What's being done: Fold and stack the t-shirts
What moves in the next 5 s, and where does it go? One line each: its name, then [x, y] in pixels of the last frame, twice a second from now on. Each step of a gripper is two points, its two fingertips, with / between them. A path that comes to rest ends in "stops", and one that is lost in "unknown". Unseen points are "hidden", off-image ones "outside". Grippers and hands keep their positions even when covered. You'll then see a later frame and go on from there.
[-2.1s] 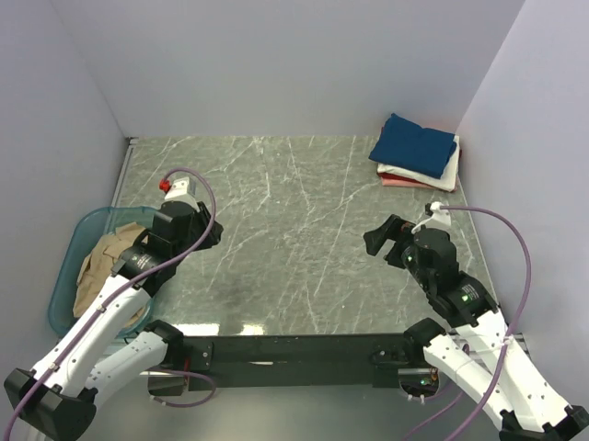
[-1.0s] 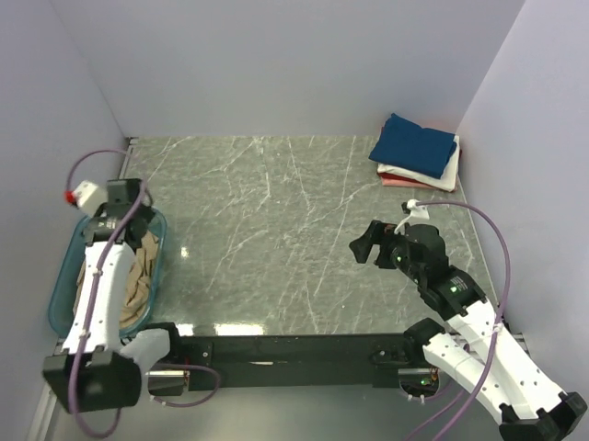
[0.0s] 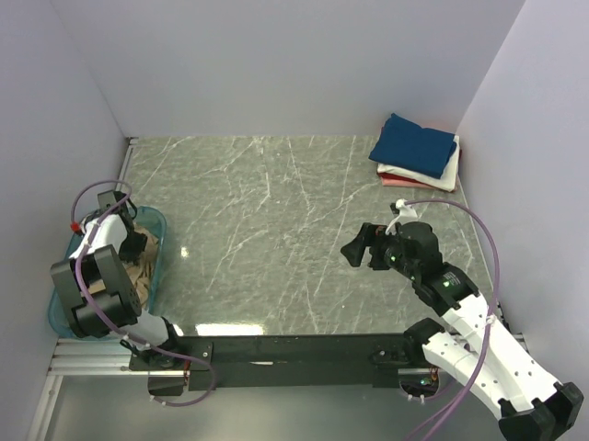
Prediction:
tan t-shirt: [114, 273] [121, 244] [120, 149] [184, 158] [243, 191] [293, 218] [293, 218] [293, 218] [293, 215] [282, 203] [261, 149]
robot's left gripper: [135, 263]/[140, 253] [98, 198]/[98, 198] [97, 97]/[97, 97] [252, 147]/[252, 147] [257, 191]/[275, 183] [252, 232]/[266, 227] [265, 239]/[273, 236] [269, 231]/[269, 231] [232, 205]/[232, 205] [183, 169]/[183, 169] [157, 57]/[157, 57]
robot's right gripper: [341, 249]/[367, 249] [339, 252]/[364, 251] [338, 250]/[363, 249] [339, 248]/[364, 247] [332, 252]/[354, 255] [316, 249]/[334, 253] [305, 244]/[320, 249] [311, 245]/[312, 245] [349, 210]/[349, 210] [392, 172]/[392, 172] [396, 105]/[396, 105]

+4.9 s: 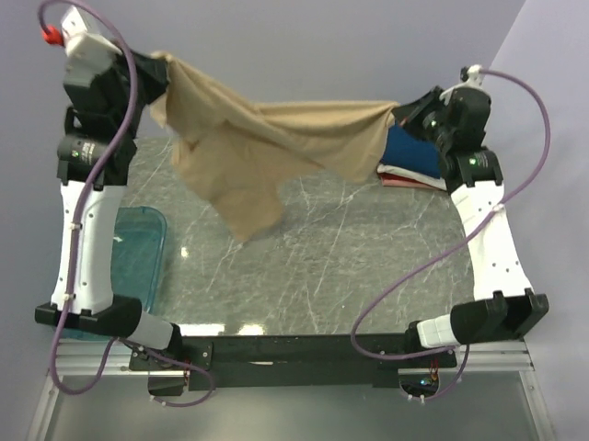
tan t-shirt: [260, 144] [274, 191] [285, 207] [288, 209] [288, 209] [288, 209] [288, 209] [281, 209] [279, 204] [274, 210] [273, 211]
robot's left gripper: [159, 63]/[159, 63] [173, 159]/[173, 159] [200, 243]/[211, 231] [200, 265]/[209, 251] [200, 254]/[210, 241] [207, 243]/[208, 241] [200, 228]/[200, 228] [190, 220]/[190, 220] [185, 209]/[185, 209] [177, 209]/[177, 209] [177, 213]/[177, 213]
robot's right gripper: [395, 109]/[395, 109] [384, 143]/[390, 148] [366, 219]/[381, 229] [374, 233]/[389, 243] [378, 241]/[393, 251] [384, 246]/[399, 258] [382, 256]/[396, 267] [382, 259]/[383, 259] [388, 232]/[388, 232] [372, 242]/[386, 250] [372, 271]/[383, 279]

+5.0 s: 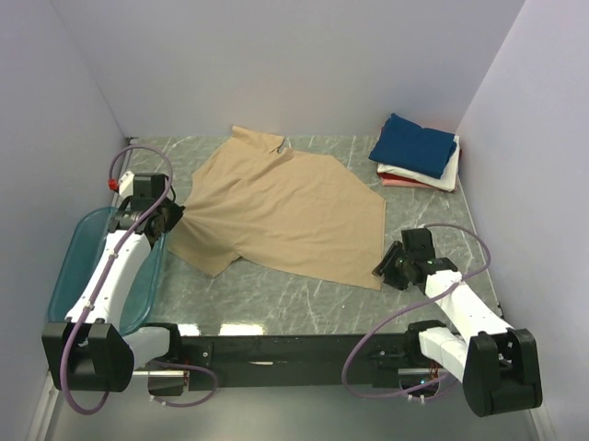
tan t-shirt: [273, 211] [273, 212] [272, 209] [265, 199] [260, 204] [264, 203] [261, 111] [263, 140] [269, 201] [275, 208] [280, 214]
robot's left gripper: [178, 214]/[178, 214] [179, 218]/[179, 218] [179, 218]/[179, 218] [157, 174]/[157, 174] [110, 152]/[110, 152] [133, 101]/[133, 101] [127, 39]/[127, 39] [170, 159]/[170, 159] [179, 228]/[179, 228] [179, 253]/[179, 253] [179, 262]/[179, 262]
robot's right gripper: [372, 272]/[383, 280] [370, 280]/[380, 289] [371, 281]/[371, 281] [387, 210]/[387, 210] [422, 179]/[422, 179] [413, 132]/[413, 132] [406, 51]/[406, 51] [378, 173]/[378, 173] [387, 234]/[387, 234] [398, 250]/[398, 250] [403, 260]/[403, 260]

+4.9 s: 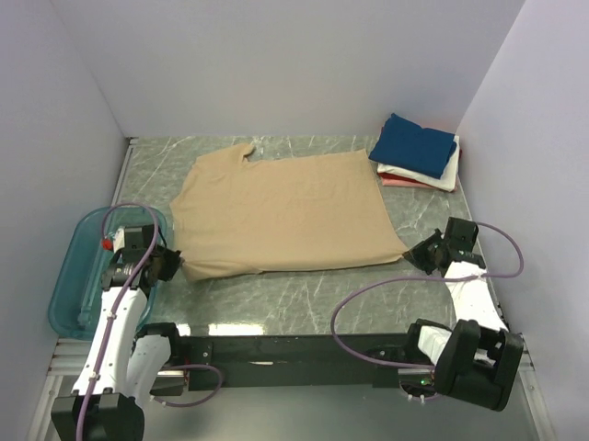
robot's left gripper: [180, 259]/[180, 259] [177, 269]/[177, 269] [182, 260]/[182, 260] [182, 247]/[182, 247] [178, 239]/[178, 239] [178, 238]/[178, 238] [172, 241]/[181, 225] [174, 240]/[187, 217] [190, 236]/[206, 215] [195, 254]/[210, 233] [187, 269]/[200, 249]
robot's right gripper: [405, 255]/[405, 255] [406, 265]/[406, 265] [403, 256]/[403, 256] [397, 234]/[397, 234] [390, 226]/[390, 226] [385, 215]/[385, 215] [379, 210]/[387, 220] [365, 217]/[376, 225] [381, 220]/[390, 228] [373, 240]/[380, 247] [378, 245]/[385, 252]

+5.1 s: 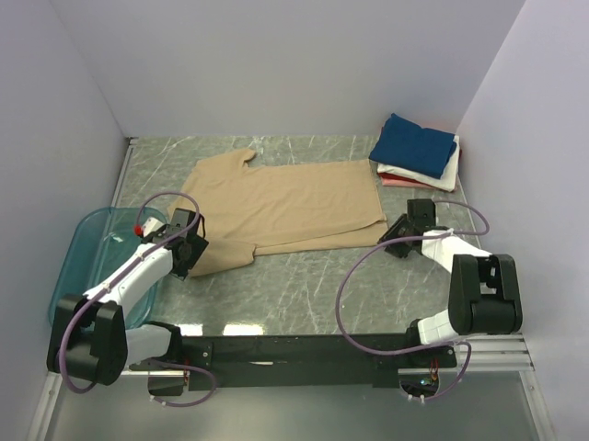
tan t-shirt: [276, 209] [281, 212] [293, 218] stops
robot's left gripper: [187, 269]/[199, 249] [185, 268]/[198, 248] [181, 268]/[194, 247] [186, 280]/[198, 262] [194, 272]/[201, 260] [199, 283]/[207, 270] [206, 274]/[209, 269] [210, 259]/[210, 259] [218, 231]/[218, 231] [216, 223]/[220, 217] [208, 224]/[215, 214]
robot's right gripper: [379, 242]/[386, 249] [385, 241]/[385, 241] [404, 253]/[404, 253] [396, 255]/[405, 265] [332, 255]/[345, 258] [276, 264]/[289, 262] [257, 275]/[270, 272] [260, 266]/[260, 266] [261, 234]/[261, 234] [263, 218]/[269, 219] [264, 230]/[274, 229]

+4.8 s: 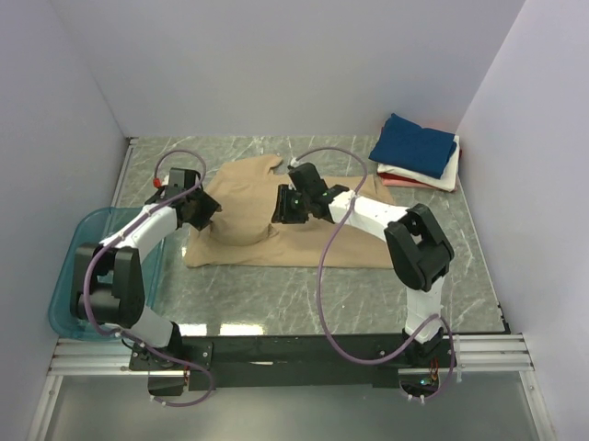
robot's left gripper: [211, 220]/[220, 209] [205, 234]/[207, 230] [218, 238]/[220, 235] [225, 209]/[230, 203] [218, 231]/[224, 225] [224, 238]/[229, 232] [228, 227]/[233, 222] [231, 214]/[236, 208] [232, 210]/[237, 205] [228, 201]/[235, 193] [221, 229]/[229, 221]
robot's right gripper: [271, 221]/[281, 221] [246, 244]/[255, 242] [240, 237]/[249, 235] [269, 203]/[278, 202] [256, 235]/[266, 232] [250, 237]/[260, 235] [251, 231]/[260, 229] [258, 217]/[269, 216] [261, 232]/[277, 226] [261, 230]/[276, 222] [261, 227]/[276, 220]

